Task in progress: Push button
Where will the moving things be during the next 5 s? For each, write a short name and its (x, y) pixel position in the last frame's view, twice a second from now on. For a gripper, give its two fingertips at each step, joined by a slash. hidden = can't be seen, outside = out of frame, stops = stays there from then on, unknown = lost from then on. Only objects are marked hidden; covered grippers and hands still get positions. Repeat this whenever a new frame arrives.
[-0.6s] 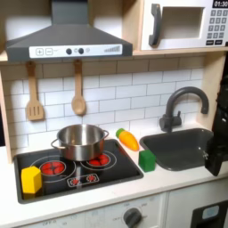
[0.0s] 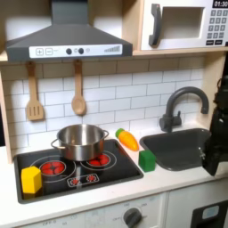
gripper: (209, 170)/outside (191, 165)/(206, 160) (172, 151)/(174, 151) (150, 132)/(150, 132) (133, 113)/(133, 113) (119, 95)/(119, 95) (105, 83)/(105, 83) (96, 71)/(96, 71) (87, 61)/(87, 61) (83, 55)/(83, 55) (81, 50)/(81, 50)

